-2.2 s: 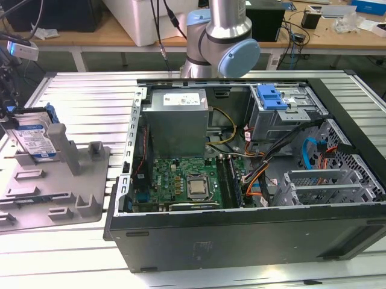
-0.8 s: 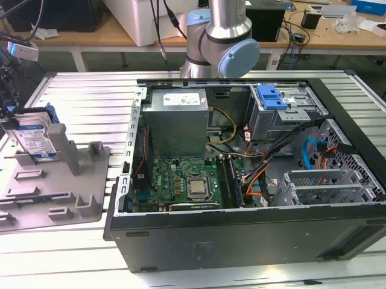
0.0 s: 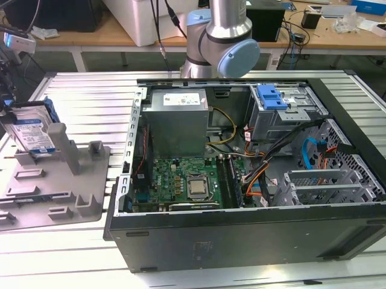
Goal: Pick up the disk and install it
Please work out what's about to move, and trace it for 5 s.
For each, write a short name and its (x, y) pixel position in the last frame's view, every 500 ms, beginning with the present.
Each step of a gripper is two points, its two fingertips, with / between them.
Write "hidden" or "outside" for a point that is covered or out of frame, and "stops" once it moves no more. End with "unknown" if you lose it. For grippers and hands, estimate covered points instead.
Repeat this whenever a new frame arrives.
hard drive in blue caddy: (35, 131) (33, 126) (31, 122) (28, 116) (25, 111) (22, 105) (20, 99) (17, 94) (14, 89) (12, 85) (10, 81)
gripper: (13, 117)/(8, 125) (11, 113)/(6, 121) (9, 109)/(4, 117) (6, 103)/(1, 111) (3, 97)/outside outside outside outside outside outside outside

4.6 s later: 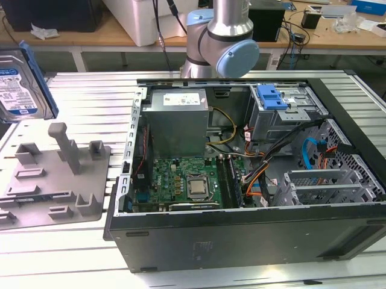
hard drive in blue caddy: (12, 84) (10, 80) (7, 74) (4, 67) (1, 60) (0, 57) (0, 57) (0, 57) (2, 56) (7, 56) (19, 58)

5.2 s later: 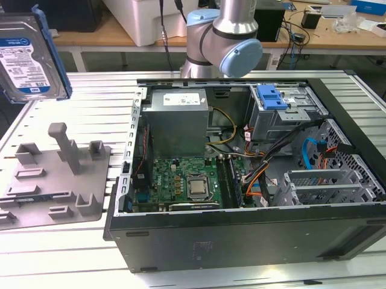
hard drive in blue caddy: (24, 58) (35, 59) (46, 60) (58, 60) (69, 61) (81, 62) (93, 63) (105, 65) (117, 67) (128, 70) (140, 72)
gripper: outside (4, 38)/outside (17, 38)/(10, 45) (29, 38)/(23, 45) (42, 39)/(36, 46) (53, 39)/(48, 47) (65, 40)/(61, 48) (81, 42)/(78, 51) (93, 44)/(90, 53) (107, 47)/(105, 56) (119, 49)/(117, 59)

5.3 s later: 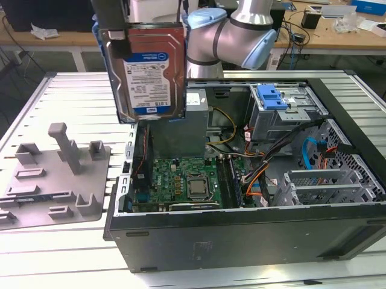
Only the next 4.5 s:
hard drive in blue caddy: (147, 73) (161, 77) (174, 81) (192, 85) (209, 89) (228, 93) (244, 97) (257, 100) (270, 103) (283, 105)
gripper: (125, 51)/(124, 60) (140, 54)/(139, 64) (151, 57)/(152, 67) (171, 61)/(173, 72) (187, 64)/(190, 76) (209, 68)/(213, 80) (224, 71)/(230, 83) (241, 74)/(247, 86) (257, 77)/(265, 90) (260, 77)/(268, 90)

